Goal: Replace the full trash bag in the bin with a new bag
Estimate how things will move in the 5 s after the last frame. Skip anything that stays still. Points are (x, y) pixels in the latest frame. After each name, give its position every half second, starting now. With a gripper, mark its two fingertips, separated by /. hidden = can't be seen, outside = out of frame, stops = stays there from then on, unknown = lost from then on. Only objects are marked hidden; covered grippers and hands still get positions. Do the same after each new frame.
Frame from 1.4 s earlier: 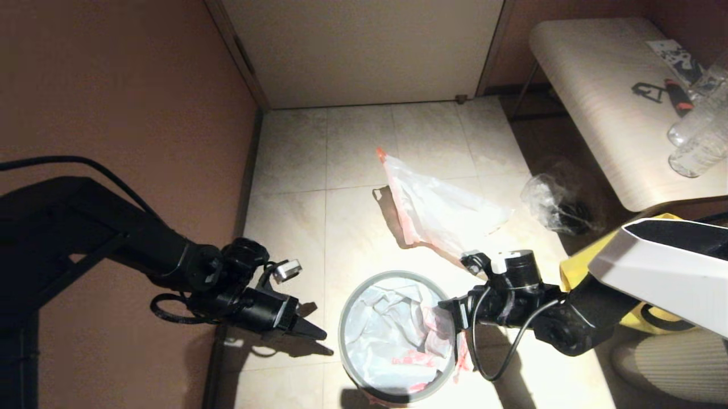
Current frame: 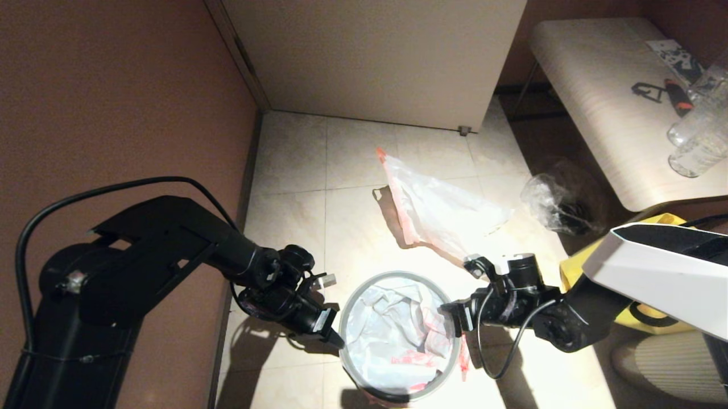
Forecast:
robot's left gripper: (340, 346)/(341, 346) (341, 340)/(342, 340) (324, 294)/(325, 294) (266, 253)/(267, 253) (169, 237)/(170, 237) (71, 216)/(73, 216) outside outside outside outside outside
robot's right gripper: (445, 305)/(445, 305) (449, 297)/(450, 297) (518, 265)/(519, 265) (613, 249)/(614, 249) (725, 257)/(727, 257) outside outside stops

